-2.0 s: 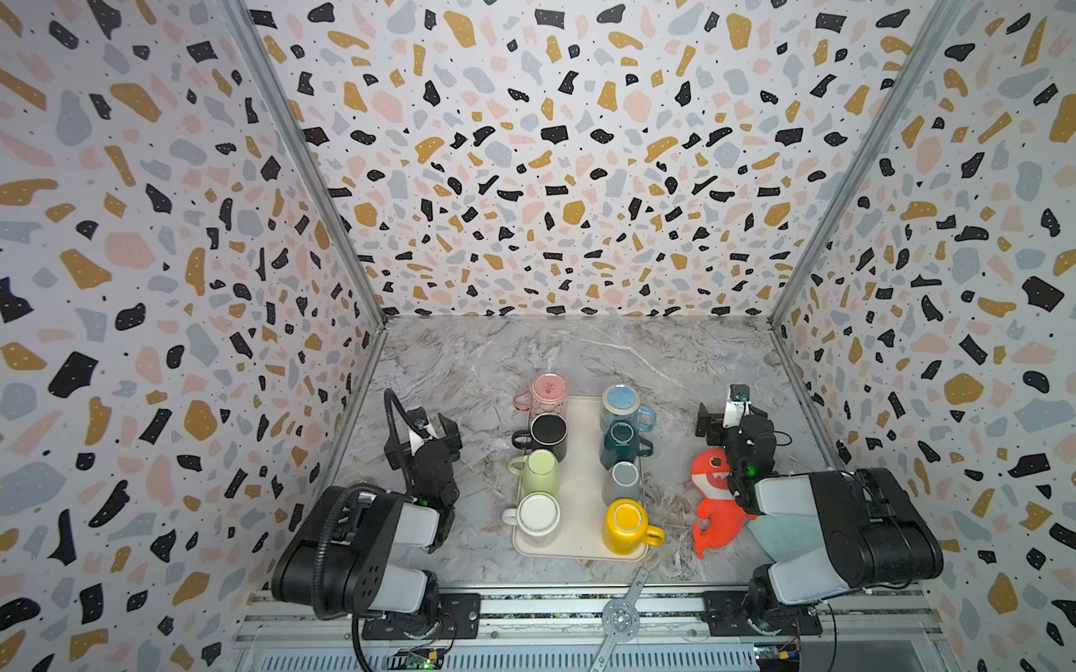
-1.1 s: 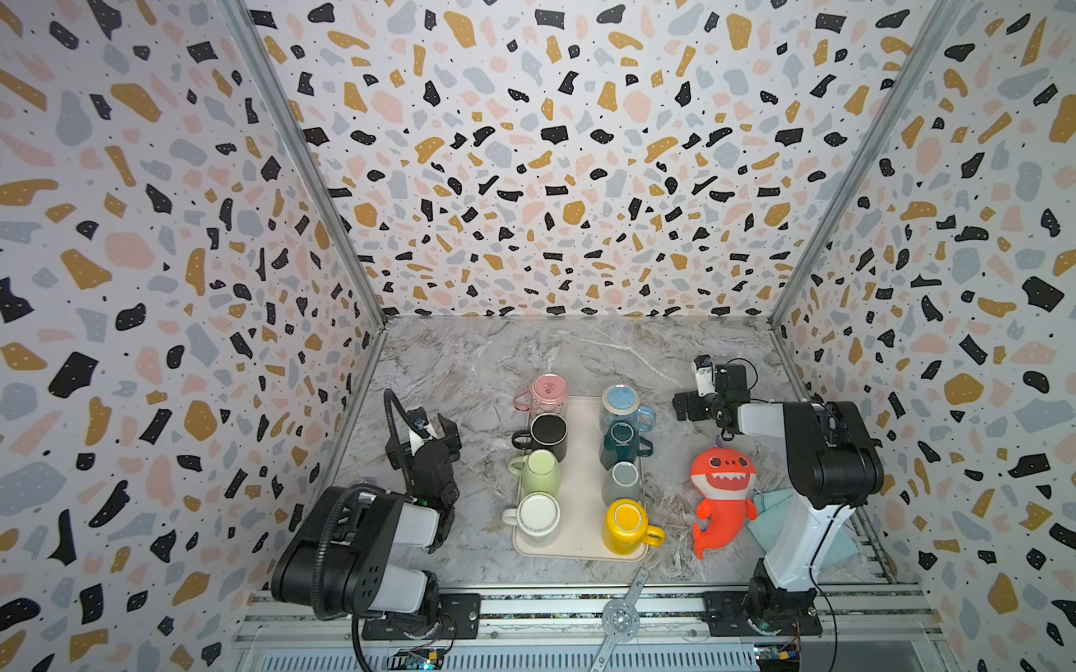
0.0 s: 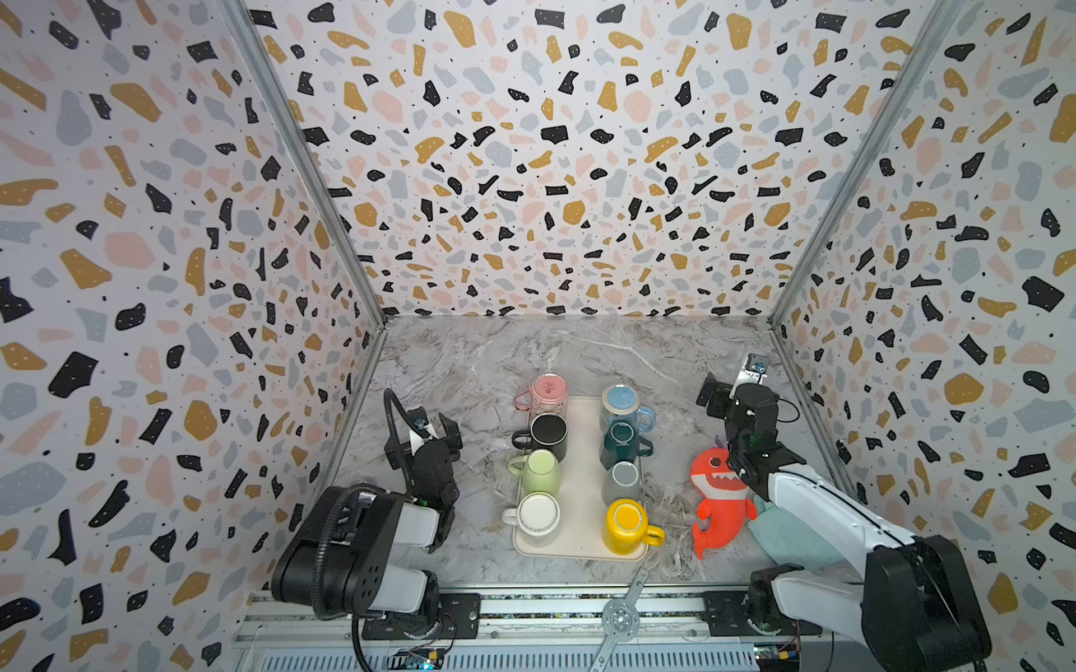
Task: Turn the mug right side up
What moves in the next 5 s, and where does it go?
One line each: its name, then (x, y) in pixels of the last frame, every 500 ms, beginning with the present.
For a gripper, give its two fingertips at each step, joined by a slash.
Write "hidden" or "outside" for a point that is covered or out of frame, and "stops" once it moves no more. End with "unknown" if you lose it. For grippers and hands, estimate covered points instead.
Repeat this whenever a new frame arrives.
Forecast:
robot's left gripper: (395, 428)/(438, 414) (388, 411)/(428, 395) (376, 377)/(417, 355) (383, 377)/(421, 354) (380, 372)/(418, 347) (375, 372)/(413, 346) (372, 374)/(410, 346) (369, 376)/(406, 347) stops
robot's right gripper: (713, 372)/(757, 384) (682, 379)/(720, 384) (672, 376)/(674, 380) (661, 403)/(660, 421) (658, 396)/(654, 417) (652, 397)/(649, 419) (651, 402)/(648, 422) (646, 406)/(644, 420) (642, 396)/(640, 403) (633, 384)/(631, 391) (627, 379)/(625, 385)

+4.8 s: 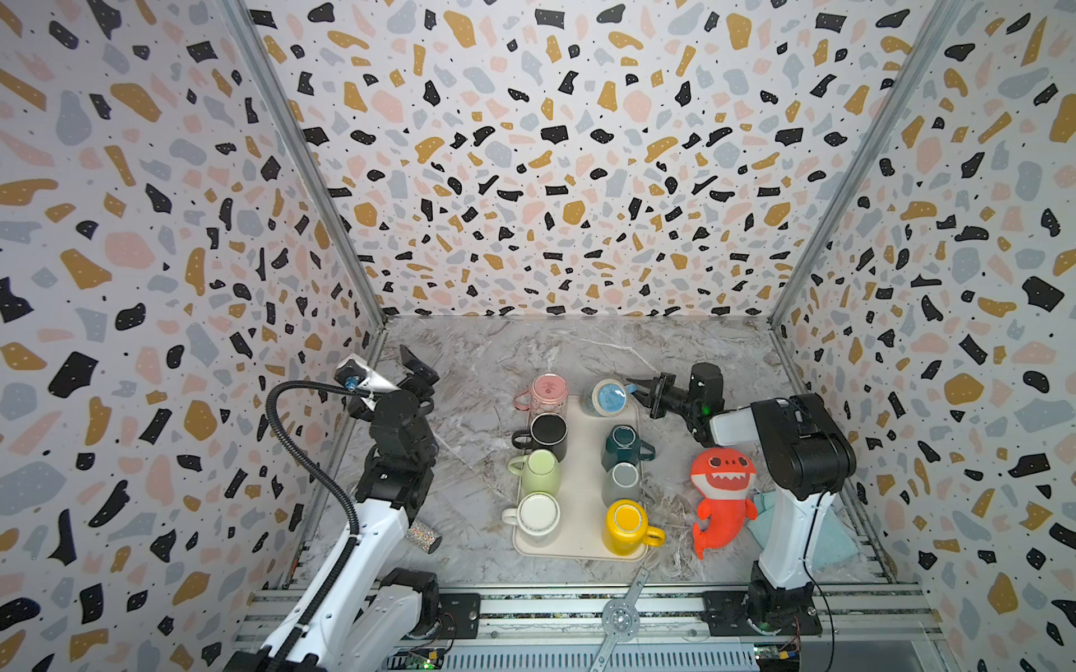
light blue mug with yellow interior: (605, 398) (604, 400) (604, 398) (611, 391) hidden (634, 343) (623, 341) (619, 342) (609, 347) (599, 353) (592, 358)
robot's left gripper: (365, 377)/(403, 348) (367, 376)/(404, 347) (368, 368)/(404, 340) (371, 361)/(407, 333) (409, 321)/(445, 306) (465, 284)/(498, 286) (512, 280)/(533, 297) (536, 302)/(548, 326) (556, 334)/(563, 356) (561, 358)/(567, 378) (564, 363)/(569, 384)
robot's right gripper: (630, 379)/(628, 385) (625, 376)/(624, 383) (618, 367)/(617, 371) (610, 362)/(610, 365) (603, 336)/(606, 337) (593, 365)/(596, 363) (588, 363)/(591, 361) (589, 362)/(592, 359) (582, 368)/(584, 366) (573, 377)/(575, 374) (567, 382)/(570, 379)

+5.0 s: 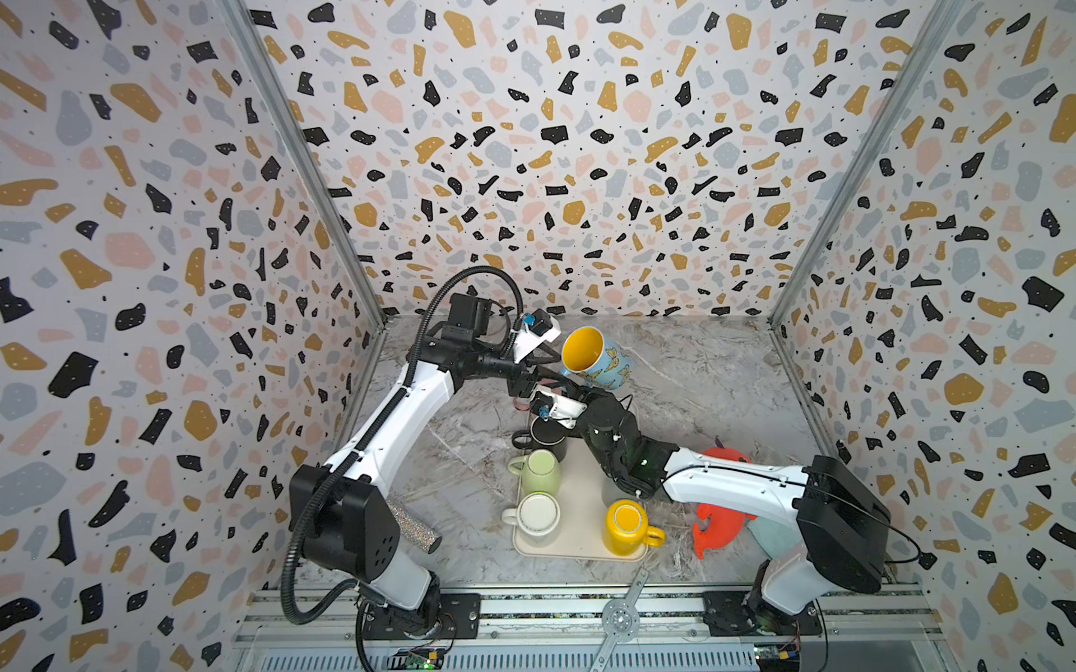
robot's left gripper: (564, 363)/(569, 384) (566, 364)/(571, 382) (568, 376)/(571, 390) (570, 383)/(572, 398) (574, 389)/(574, 403) (574, 393)/(574, 398) (573, 392)/(573, 397) (566, 378)/(568, 391) (560, 368)/(565, 379) (564, 371)/(566, 375) (573, 359)/(574, 362)

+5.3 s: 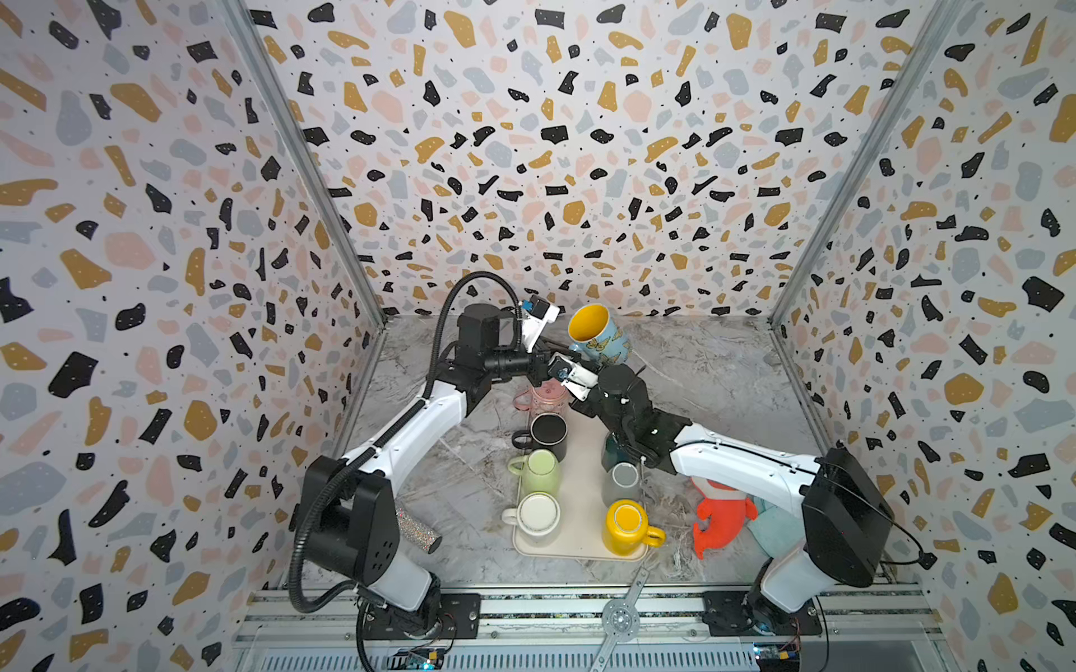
light blue mug with yellow interior: (597, 334) (604, 329) (598, 322) (556, 304) (496, 334) (478, 356) stops
robot's left gripper: (578, 357)/(580, 360) (586, 351)/(589, 353) (586, 343)/(589, 344) (541, 313)/(545, 314) (491, 356)/(496, 356) (468, 383)/(472, 382) (473, 382)/(477, 381) (477, 374)/(482, 374) (473, 371)/(477, 372) (466, 371)/(477, 373) (454, 373)/(466, 374)
robot's right gripper: (572, 368)/(581, 359) (580, 365)/(593, 352) (592, 359)/(609, 345) (617, 356)/(637, 345) (617, 362)/(637, 353) (613, 366)/(631, 357) (613, 371)/(632, 362) stops

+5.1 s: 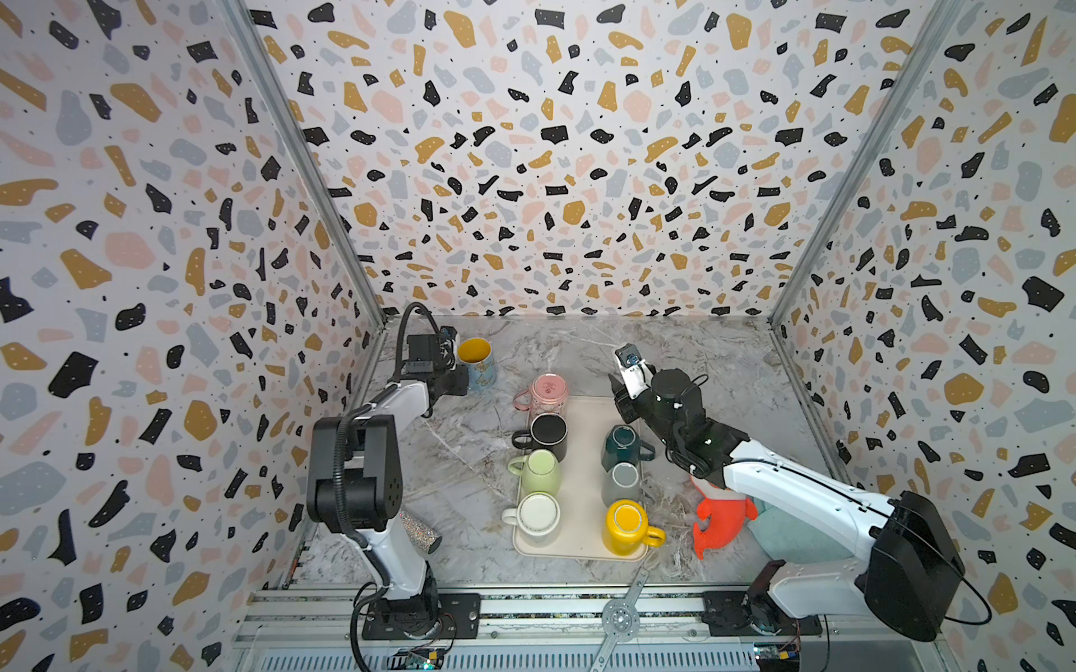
pink patterned mug: (546, 396) (546, 396) (546, 396) (546, 396) (546, 396) (546, 396) (546, 396) (546, 396) (555, 395) (554, 385) (553, 375)
robot's left gripper: (452, 372)/(464, 373) (454, 356)/(473, 355) (472, 385)/(477, 370) (498, 397)/(495, 381) (507, 404)/(505, 390) (523, 402)/(521, 388) (523, 399)/(521, 388) (527, 393)/(526, 386) (537, 377)/(536, 376) (553, 356)/(553, 355) (557, 321)/(557, 321)

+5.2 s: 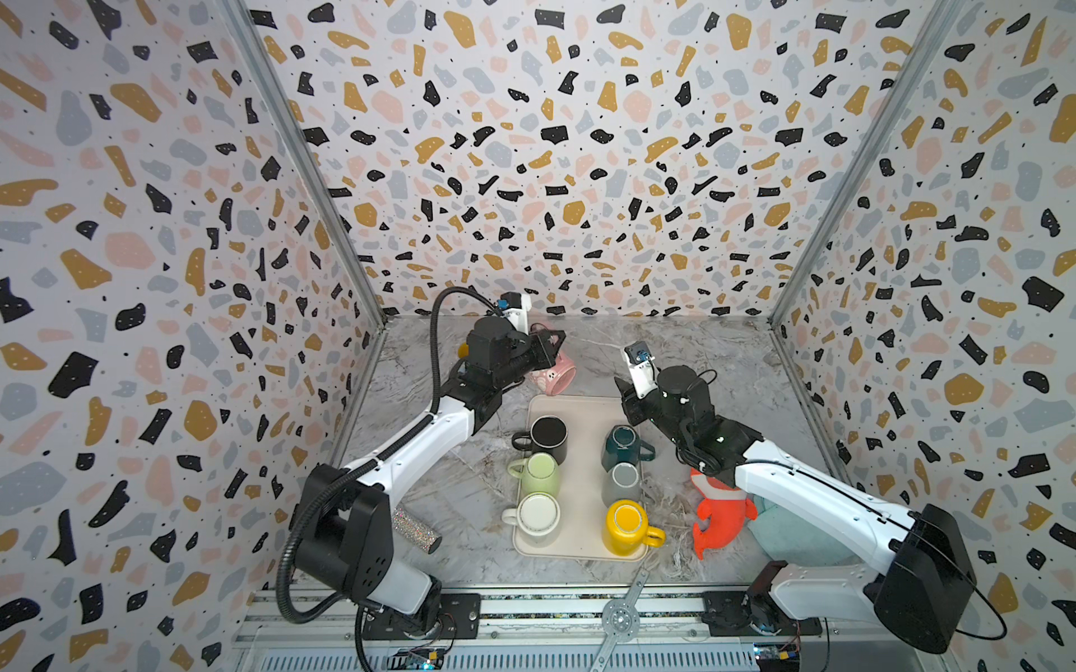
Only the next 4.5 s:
pink patterned mug: (553, 371) (532, 376) (522, 378) (524, 374) (532, 376) (535, 376) (533, 378) (535, 382) (546, 378) (552, 371)
robot's left gripper: (564, 336)/(564, 335) (574, 379)/(574, 379) (564, 378)/(565, 378) (567, 383)/(567, 384) (570, 390)/(571, 390) (573, 390)/(574, 391) (572, 391)/(572, 391) (570, 392)/(572, 395) (569, 383)/(576, 393) (517, 354)/(534, 361)
robot's right gripper: (618, 378)/(634, 370) (609, 361)/(626, 352) (582, 370)/(599, 350) (573, 378)/(584, 354) (567, 392)/(574, 369) (562, 394)/(567, 379) (561, 392)/(563, 387) (560, 392)/(562, 387) (567, 384)/(571, 379) (571, 380)/(575, 375)

